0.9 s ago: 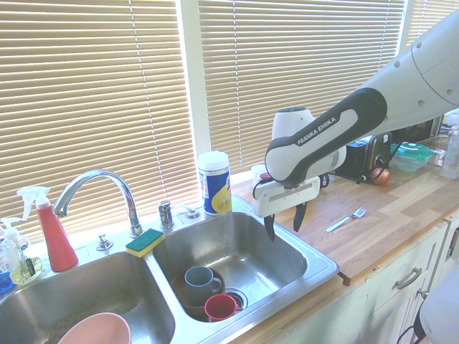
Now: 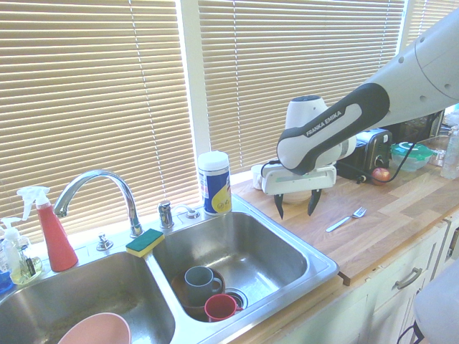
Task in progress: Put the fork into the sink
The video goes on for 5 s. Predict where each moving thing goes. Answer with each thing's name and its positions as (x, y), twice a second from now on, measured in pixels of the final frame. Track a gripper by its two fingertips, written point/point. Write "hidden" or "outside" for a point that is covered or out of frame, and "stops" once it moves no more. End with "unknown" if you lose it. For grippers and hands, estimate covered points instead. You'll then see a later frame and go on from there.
silver fork: (346, 219) (346, 219) (346, 219) (346, 220) (345, 220) (344, 217) (339, 203) (290, 209) (253, 230) (251, 251) (248, 272)
robot gripper: (282, 219)/(309, 216) (306, 218)/(333, 220) (331, 216)/(357, 224) (336, 217)/(356, 223) (339, 218)/(352, 222) (340, 216)/(347, 218) (336, 202)/(340, 203) (287, 206)/(291, 206) (249, 225)/(253, 225) (246, 248)/(250, 247) (243, 270)/(247, 269)

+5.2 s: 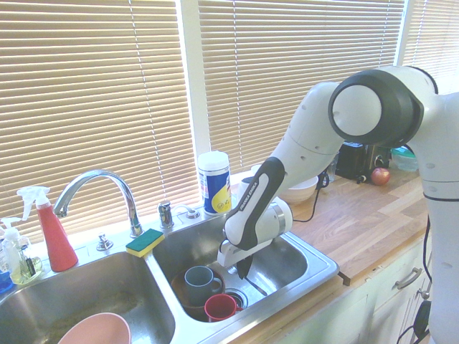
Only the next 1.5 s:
robot gripper: (242, 279)/(245, 277) (241, 285)/(246, 281) (240, 290)/(247, 285) (239, 293)/(248, 288)

